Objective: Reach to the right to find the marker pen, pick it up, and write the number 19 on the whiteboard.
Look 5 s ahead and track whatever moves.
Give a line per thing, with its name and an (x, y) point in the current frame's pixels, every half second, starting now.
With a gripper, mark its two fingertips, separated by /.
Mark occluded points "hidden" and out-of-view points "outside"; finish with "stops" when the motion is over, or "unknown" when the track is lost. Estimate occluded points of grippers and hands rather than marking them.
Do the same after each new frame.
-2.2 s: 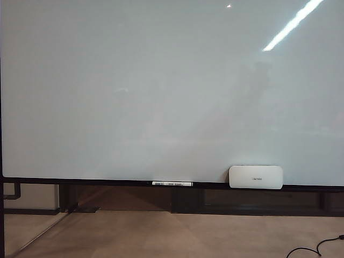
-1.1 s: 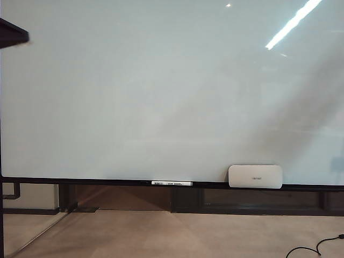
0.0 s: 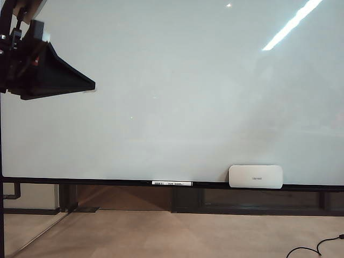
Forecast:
robot's left gripper: (98, 90)/(98, 90) (96, 100)/(96, 100) (96, 103)/(96, 103) (94, 103)/(94, 103) (94, 105)/(94, 105) (93, 107)/(93, 107) (92, 110)/(92, 110) (92, 110)/(92, 110) (92, 111)/(92, 111) stops

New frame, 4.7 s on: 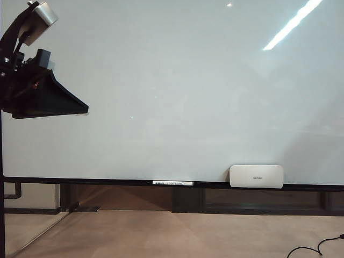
robot's left gripper: (92, 113)/(92, 113) (92, 114)/(92, 114) (91, 111)/(91, 111) (80, 85)/(80, 85) (73, 41)/(73, 41) outside outside outside stops

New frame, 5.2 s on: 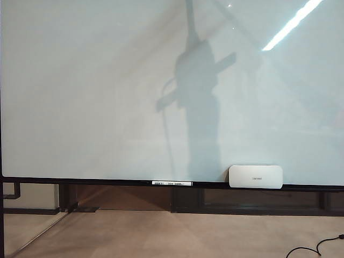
robot's right gripper: outside outside outside outside (201, 21)/(206, 21) (201, 47)/(205, 47) outside outside outside outside outside

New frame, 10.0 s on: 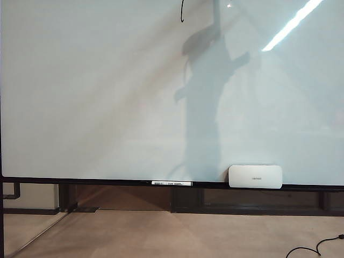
marker pen: hidden hidden hidden (216, 9) (223, 11) (234, 11) hidden hidden hidden hidden (234, 13)
robot's right gripper: outside (224, 5)/(229, 3) (221, 5)/(226, 4) (224, 20)/(229, 18) (231, 24)/(236, 22) (245, 25)/(250, 23) outside outside outside (240, 10)/(245, 8) (242, 31)/(247, 29)

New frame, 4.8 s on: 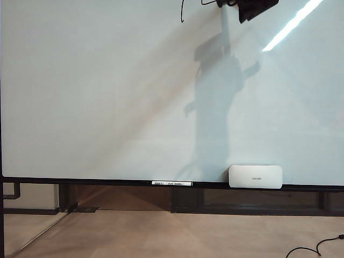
marker pen: (234, 8) (233, 22) (232, 27) (226, 32) (220, 32) (224, 13) hidden hidden hidden hidden hidden
robot's right gripper: (243, 21)/(248, 20) (241, 38)/(246, 37) (241, 43)/(246, 42) (235, 51)/(239, 50) (223, 50)/(228, 49) (227, 38)/(232, 37) outside outside stops

